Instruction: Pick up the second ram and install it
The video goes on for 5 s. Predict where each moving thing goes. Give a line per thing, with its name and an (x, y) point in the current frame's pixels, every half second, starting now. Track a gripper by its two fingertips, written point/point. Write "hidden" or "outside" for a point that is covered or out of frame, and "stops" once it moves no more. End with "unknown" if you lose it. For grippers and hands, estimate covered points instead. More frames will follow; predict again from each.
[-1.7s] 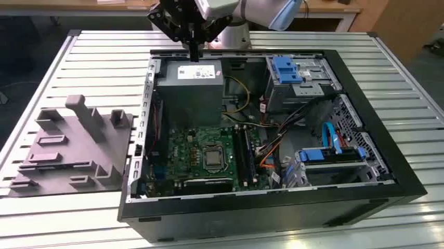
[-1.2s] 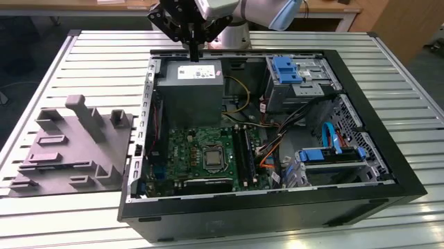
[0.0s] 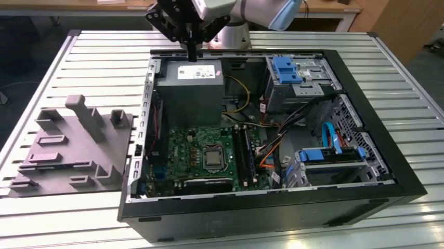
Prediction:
gripper: (194, 63)/(194, 63) (188, 63)/(188, 63) (181, 63)/(181, 63) (175, 64)/(175, 64) (168, 64)/(168, 64) (160, 64)/(159, 64) (154, 65)/(154, 65) (148, 65)/(148, 65) (141, 65)/(141, 65) (134, 66)/(134, 66) (127, 66)/(127, 66)

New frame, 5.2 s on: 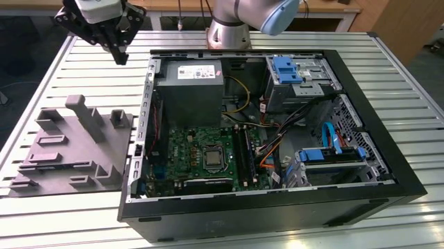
gripper: (124, 66)/(124, 66) (118, 66)/(118, 66) (112, 67)/(112, 67) (107, 67)/(107, 67) (100, 67)/(100, 67) (91, 68)/(91, 68) (82, 68)/(82, 68) (74, 68)/(74, 68) (67, 69)/(67, 69) (60, 69)/(60, 69) (56, 71)/(56, 71)

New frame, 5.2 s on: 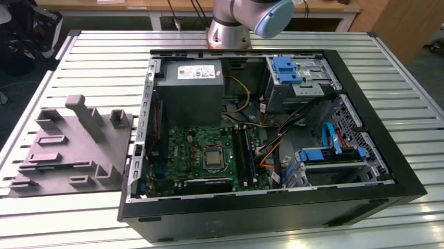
gripper: (56, 72)/(55, 72) (54, 76)/(54, 76) (52, 79)/(52, 79) (48, 82)/(47, 82) (45, 85)/(45, 85) (44, 90)/(44, 90) (42, 95)/(42, 95) (41, 98)/(41, 98) (40, 102)/(40, 102) (40, 106)/(40, 106) (40, 110)/(39, 110)

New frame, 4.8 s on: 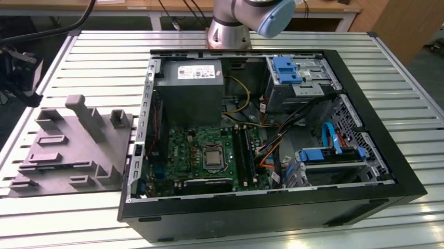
gripper: (40, 108)/(39, 108) (40, 113)/(39, 113) (40, 118)/(39, 118) (39, 123)/(39, 123) (39, 127)/(39, 127) (39, 131)/(39, 131) stops

